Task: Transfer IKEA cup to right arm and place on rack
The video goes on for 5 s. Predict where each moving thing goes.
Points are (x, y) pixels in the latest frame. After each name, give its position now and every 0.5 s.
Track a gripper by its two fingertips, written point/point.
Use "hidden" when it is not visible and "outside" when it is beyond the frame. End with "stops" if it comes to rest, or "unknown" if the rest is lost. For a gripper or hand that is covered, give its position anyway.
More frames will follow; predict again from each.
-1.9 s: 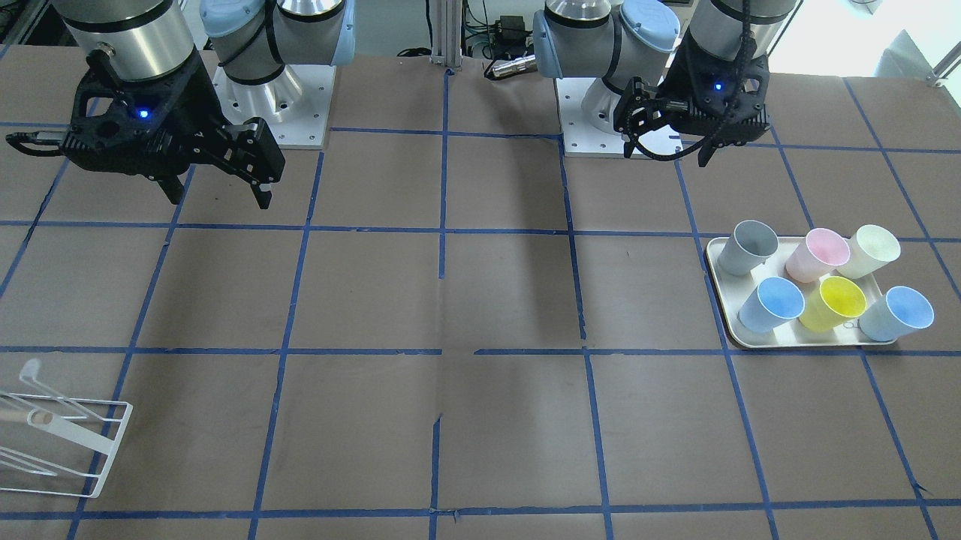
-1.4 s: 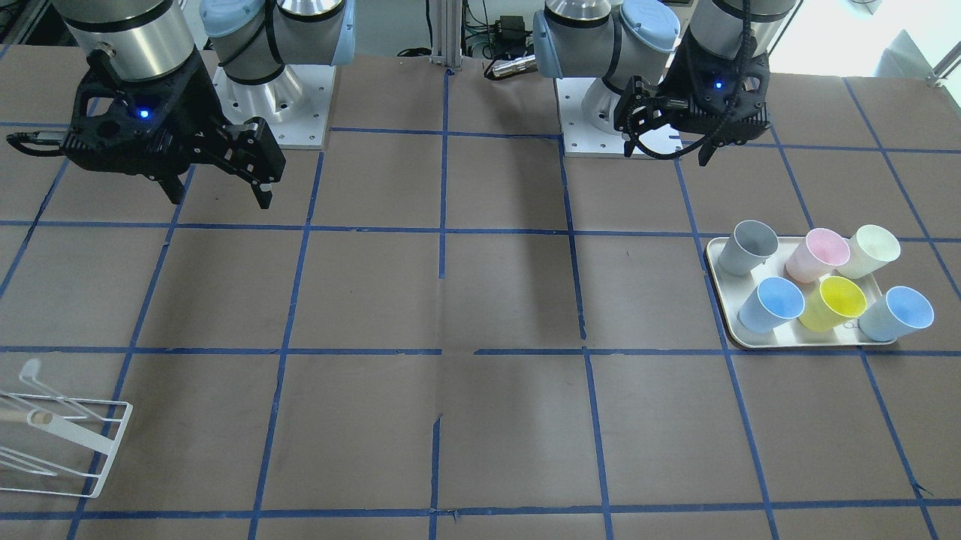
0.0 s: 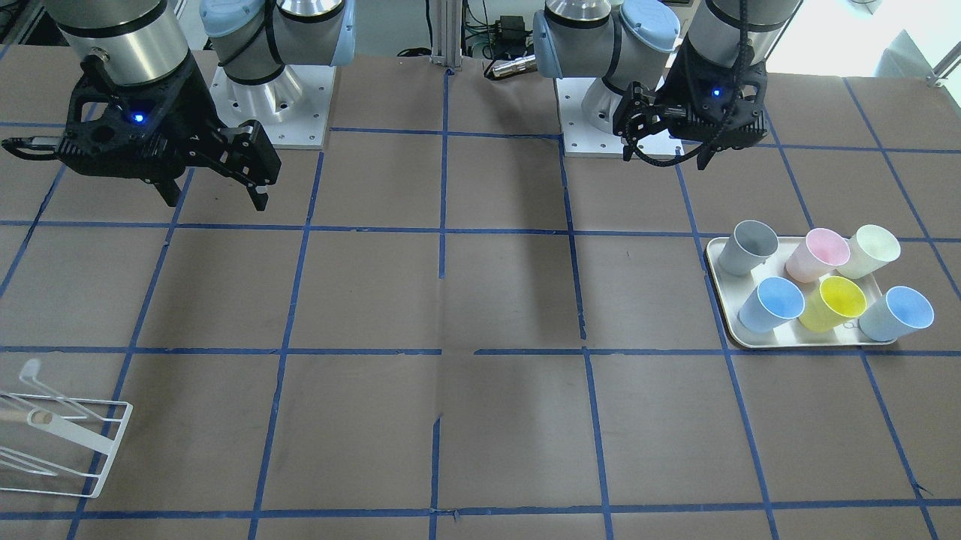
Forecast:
robot's left gripper: (695, 166)/(628, 158) (698, 168)/(631, 160) (740, 189)/(672, 178) (832, 217)/(767, 196) (857, 264)/(796, 240) (837, 293)/(783, 268) (822, 301)/(779, 278) (818, 306)/(777, 284) (812, 312)/(773, 291) (806, 316)/(770, 297) (787, 311)/(782, 308)
robot's right gripper: (258, 204)/(180, 199) (248, 206)/(169, 201) (219, 207)/(138, 204) (168, 207)/(84, 208) (107, 201)/(23, 203) (86, 189)/(7, 189) (80, 182)/(22, 186) (101, 168)/(71, 190) (128, 134)/(126, 172) (162, 118)/(174, 164) (224, 113)/(231, 164)

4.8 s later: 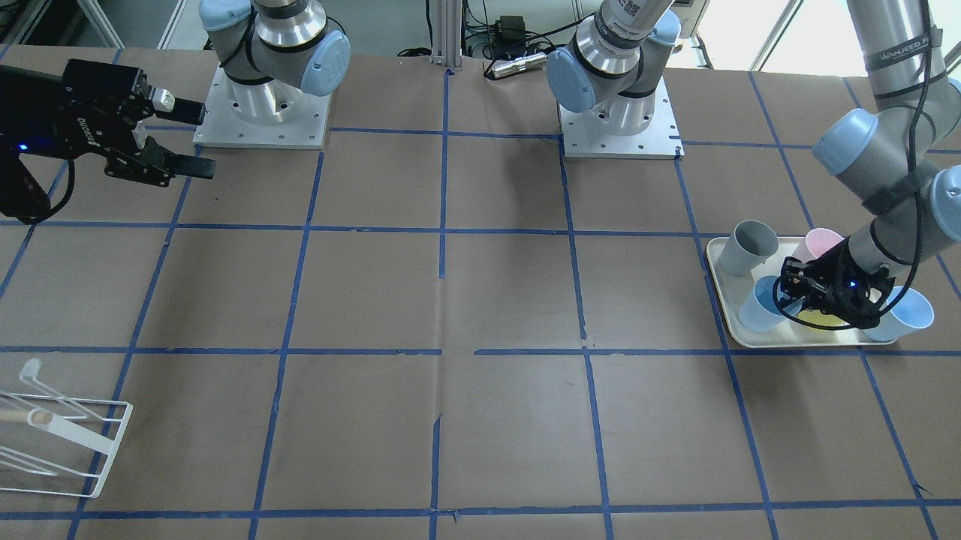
light blue cup: (767, 303) (746, 290) (725, 276) (676, 241) (601, 185) (527, 130) (496, 121) (466, 113) (438, 108) stops
robot's left gripper: (794, 313)/(775, 303) (790, 313)/(789, 313) (768, 294)/(767, 293) (680, 235)/(680, 234) (603, 167)/(603, 167) (535, 132)/(535, 132) (488, 116)/(488, 116) (479, 110)/(479, 110) (447, 104)/(447, 104) stops
robot's right gripper: (207, 116)/(215, 165) (257, 103)/(261, 157) (298, 80)/(304, 141) (356, 65)/(357, 130) (382, 52)/(382, 114) (410, 58)/(410, 116) (416, 78)/(416, 130) (418, 90)/(418, 139) (438, 94)/(436, 142) (431, 95)/(431, 141) (430, 95)/(429, 139)

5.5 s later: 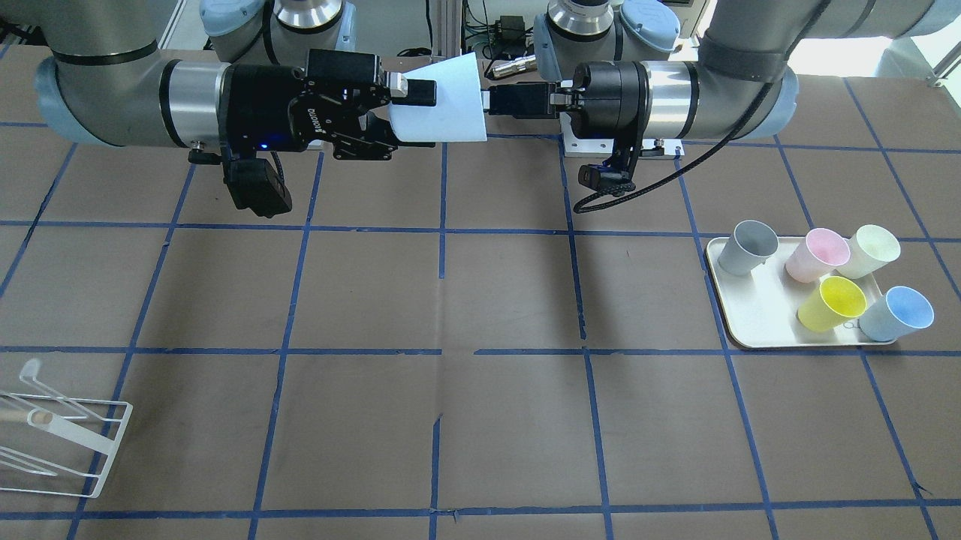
light blue cup: (440, 102) (440, 98) (436, 93) (431, 87) (417, 94) (366, 143) (292, 207) (196, 262) (99, 318) (71, 332) (45, 346)
robot's left gripper: (448, 99)/(448, 99) (450, 98)/(450, 97) (464, 102)/(466, 100) (548, 117)/(559, 111) (631, 150)/(605, 136) (744, 203)/(689, 202) (734, 199)/(670, 201) (686, 185)/(621, 183) (690, 177)/(625, 177) stops
robot's right gripper: (434, 98)/(434, 135) (437, 93)/(435, 128) (437, 89)/(435, 126) (427, 80)/(424, 120) (418, 83)/(406, 124) (381, 126)/(356, 161) (311, 195)/(273, 221) (221, 250)/(168, 267) (122, 301)/(57, 309) (78, 327)/(13, 332) (62, 334)/outside

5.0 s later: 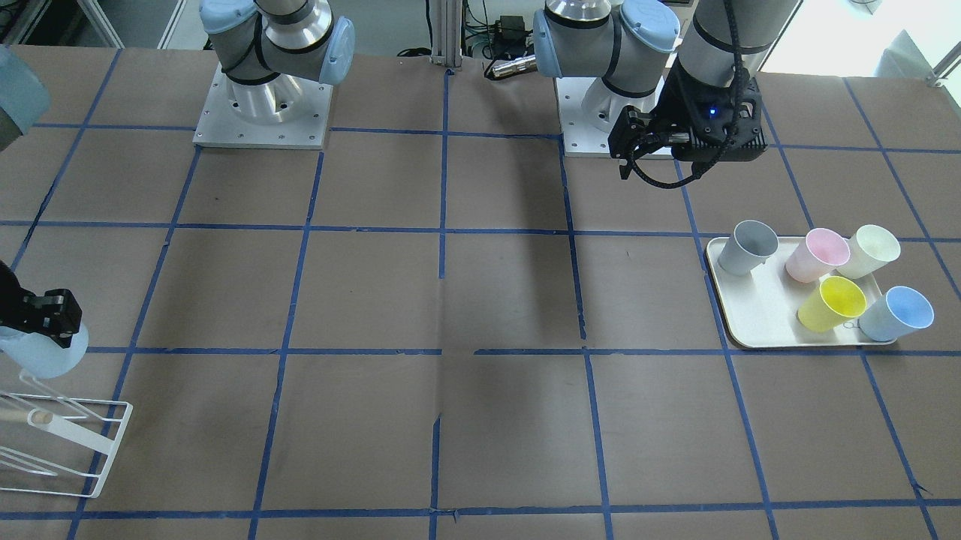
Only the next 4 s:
light blue cup: (45, 345) (41, 358) (41, 367) (45, 375) stops
robot's right gripper: (63, 334)/outside (56, 344)/outside (58, 357)/outside (60, 369)/outside (57, 367)/outside (96, 294)/(5, 299) (202, 215)/(115, 216) (272, 200)/(191, 203) (278, 193)/(199, 192)

